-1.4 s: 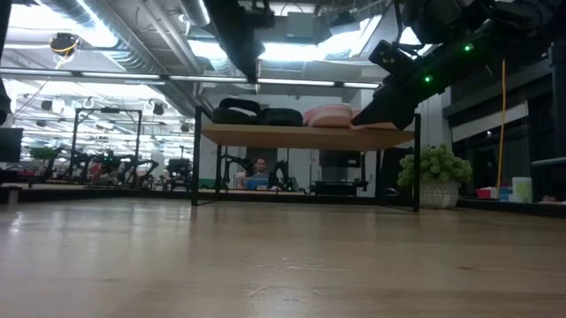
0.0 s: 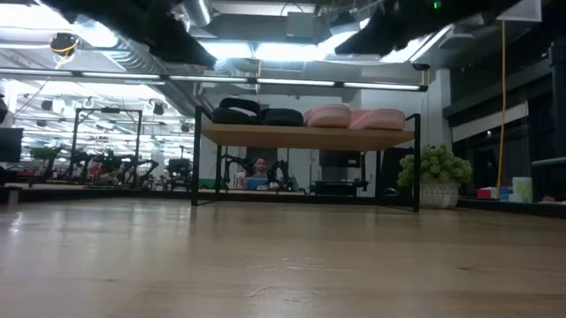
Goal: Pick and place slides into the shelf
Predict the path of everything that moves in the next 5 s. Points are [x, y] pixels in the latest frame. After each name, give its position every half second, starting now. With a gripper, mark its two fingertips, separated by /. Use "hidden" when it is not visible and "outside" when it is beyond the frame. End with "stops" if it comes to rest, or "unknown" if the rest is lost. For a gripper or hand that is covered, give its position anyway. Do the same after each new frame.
robot's left gripper: [215, 63]/[215, 62] [176, 58]/[175, 56] [167, 69]/[166, 67] [164, 79]/[161, 76] [162, 84]/[158, 81] stops
robot's right gripper: [335, 51]/[335, 51] outside outside [483, 17]/[481, 18] [462, 48]/[460, 49] [460, 58]/[458, 60] [460, 53]/[459, 53] [467, 64]/[465, 64] [478, 45]/[475, 46] stops

